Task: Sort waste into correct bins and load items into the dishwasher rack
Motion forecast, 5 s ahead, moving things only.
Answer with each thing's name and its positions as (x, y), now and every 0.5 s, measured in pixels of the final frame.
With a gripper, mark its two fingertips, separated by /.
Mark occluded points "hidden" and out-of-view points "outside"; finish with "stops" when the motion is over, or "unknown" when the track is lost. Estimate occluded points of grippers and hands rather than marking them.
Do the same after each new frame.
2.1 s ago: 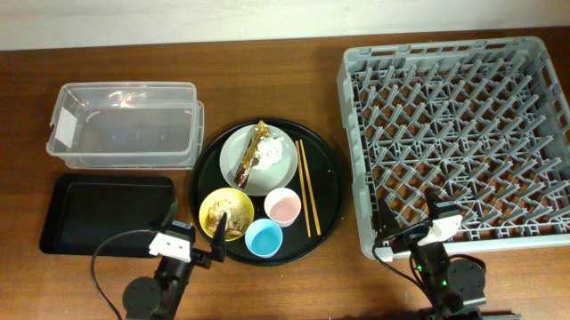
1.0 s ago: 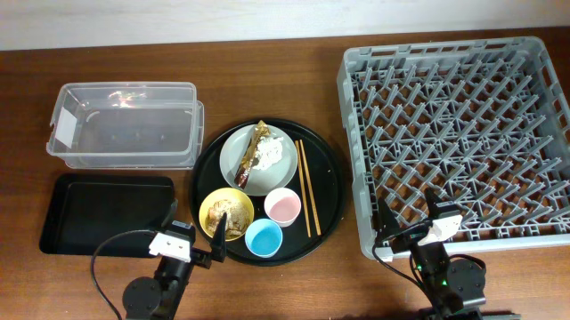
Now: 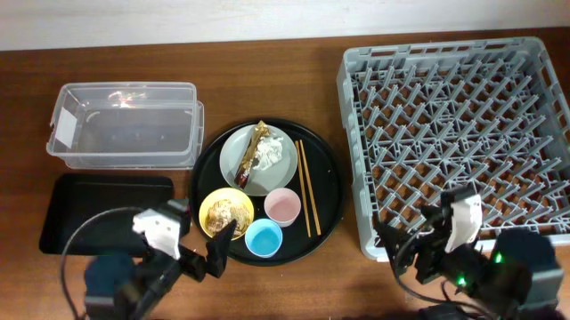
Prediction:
pink cup: (282, 206) (282, 206) (285, 205) (324, 192) (331, 206) (342, 205) (414, 196) (424, 195) (418, 195) (415, 196) hidden
blue cup: (264, 238) (264, 238) (264, 238) (264, 238) (264, 238) (264, 238) (264, 238) hidden hidden (297, 206) (314, 194)
robot's left gripper: (189, 201)/(234, 222) (228, 209)/(265, 219) (271, 198)/(273, 198) (316, 185)/(316, 185) (321, 189)/(321, 189) (312, 179)/(318, 196) (265, 186)/(293, 194) (258, 203)/(296, 216) (278, 243)/(282, 245) (292, 242)/(292, 242) (321, 193)/(321, 193)
robot's right gripper: (379, 225)/(420, 209) (379, 222)/(421, 219) (380, 223)/(421, 222) (356, 237)/(385, 215) (342, 233)/(350, 208) (348, 223)/(356, 208) (426, 207)/(450, 215) (407, 189)/(440, 200) (418, 215)/(460, 225) (416, 218)/(459, 228) (364, 225)/(389, 197)

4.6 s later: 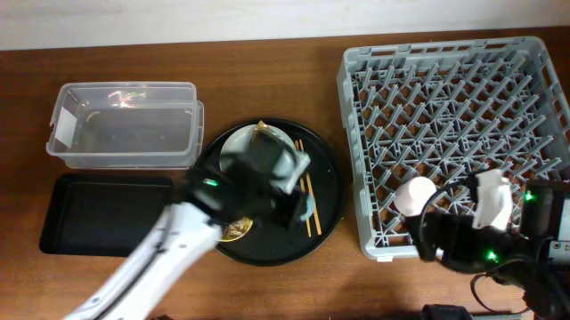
blue cup: (297, 206) (318, 191) (364, 186) (428, 187) (477, 190) (465, 198) stops
yellow bowl: (226, 214) (226, 214) (226, 214) (226, 214) (226, 214) (226, 214) (226, 214) (216, 214) (181, 209) (148, 188) (144, 181)
food scraps: (227, 218) (227, 218) (227, 218) (227, 218) (227, 218) (227, 218) hidden hidden hidden (144, 210) (141, 211)
wooden chopstick: (311, 188) (311, 188) (311, 188) (311, 188) (311, 188) (311, 188) (311, 188) (310, 183) (309, 176) stops
robot's left gripper: (305, 214)/(305, 214) (323, 197)/(323, 197) (324, 191)/(319, 205) (324, 177)/(319, 204) (321, 175)/(322, 201) (240, 208)/(271, 215) (241, 224)/(254, 226) (252, 223)/(252, 223) (195, 202)/(195, 202) (137, 176)/(137, 176) (136, 174)/(136, 174)
robot's right gripper: (405, 223)/(444, 225) (353, 211)/(375, 183) (336, 201)/(342, 188) (474, 194)/(497, 207) (462, 180)/(495, 201) (441, 191)/(482, 208) (432, 207)/(474, 220) stops

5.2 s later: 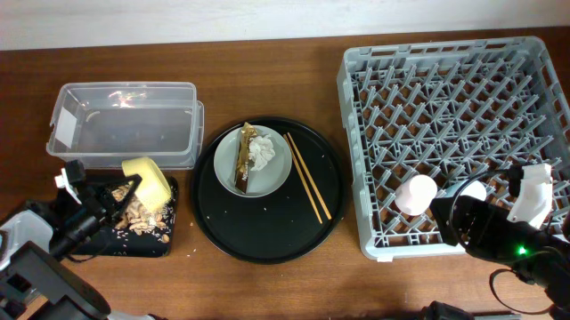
yellow bowl: (147, 183) (191, 208) (229, 225) (243, 228) stops
gold wrapper: (244, 156) (244, 156) (244, 156) (244, 156) hidden hidden (176, 120) (175, 126) (175, 126) hidden (175, 126)
crumpled white napkin: (261, 152) (261, 152) (261, 152) (261, 152) (263, 151) (271, 151) (273, 151) (273, 151) hidden hidden hidden
robot's left gripper: (141, 176)/(141, 176) (183, 199)/(183, 199) (262, 231)/(262, 231) (253, 187)/(285, 195) (232, 170)/(245, 173) (246, 178)/(246, 178) (194, 121)/(194, 121) (200, 123)/(229, 123) (265, 160)/(268, 161) (206, 104)/(206, 104) (152, 137)/(192, 133)

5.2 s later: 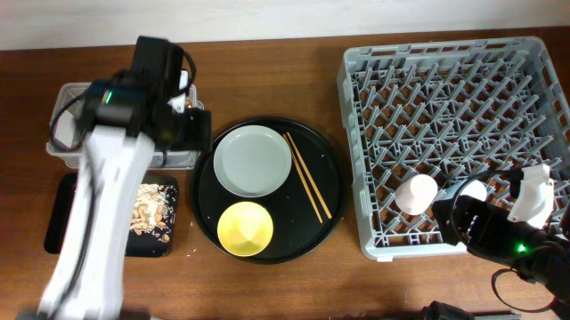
yellow bowl: (244, 228) (244, 228) (244, 228) (244, 228) (244, 228) (244, 228) (244, 228) (257, 224) (358, 158) (448, 99) (447, 105)
wooden chopstick: (303, 179) (303, 179) (303, 179) (303, 179) (303, 179) (303, 179) (303, 179) (300, 173) (297, 168) stops
wooden chopstick: (309, 176) (309, 176) (309, 176) (309, 176) (309, 176) (309, 176) (309, 176) (306, 170) (303, 164) stops
robot's left gripper: (160, 139)/(206, 138) (115, 193)/(183, 200) (127, 164)/(189, 173) (171, 199)/(220, 211) (176, 201)/(222, 214) stops
robot's right gripper: (433, 207)/(479, 224) (433, 207)/(479, 223) (433, 207)/(479, 224) (434, 207)/(480, 224) (434, 207)/(480, 224) (366, 217)/(401, 208) (267, 219)/(300, 214) (277, 227)/(277, 227) (385, 150)/(385, 150) (472, 95)/(472, 95) (460, 106)/(460, 106)

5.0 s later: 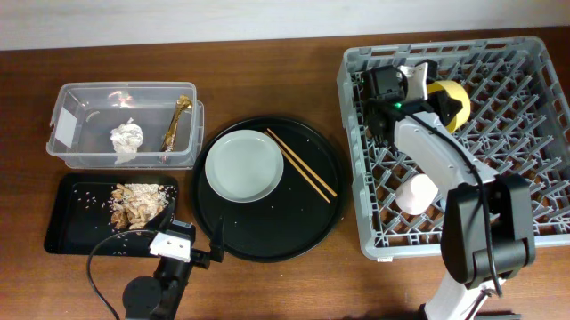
yellow bowl: (447, 106) (431, 121) (421, 132) stops
grey plate: (244, 165) (244, 165) (244, 165) (240, 183) (270, 148) hidden hidden (474, 116) stops
wooden chopstick: (297, 167) (297, 167) (297, 167) hidden (288, 156) (288, 156) (288, 156) (288, 156) (288, 156) (293, 164) (285, 162)
wooden chopstick: (302, 163) (302, 163) hidden hidden hidden (290, 150) (290, 150) (290, 150) (290, 150) (330, 160) (348, 156)
robot's right gripper: (460, 106)/(460, 106) (395, 128)/(416, 121) (261, 189)/(287, 188) (279, 191)/(279, 191) (424, 107)/(424, 107) (523, 105)/(523, 105) (394, 130)/(425, 118) (283, 164)/(303, 156) (299, 166)/(309, 159) (304, 180)/(304, 180) (334, 147)/(335, 147)

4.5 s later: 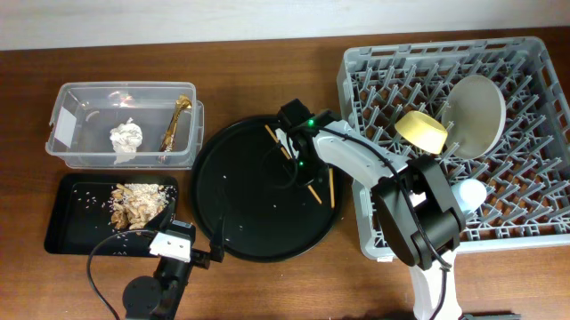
wooden chopstick: (293, 164) (285, 162) (277, 160) hidden hidden hidden hidden (370, 151) stops
wooden chopstick: (330, 160) (348, 156) (366, 152) (370, 151) stops
robot's right gripper: (304, 180)/(304, 180) (334, 147)/(335, 147) (369, 153)/(377, 152) (255, 162)/(275, 161) (287, 173)/(288, 174) (346, 134)/(347, 134) (358, 144)/(396, 138) (414, 204)/(475, 182) (437, 197)/(500, 192) (397, 195)/(444, 192) (392, 194)/(439, 190)

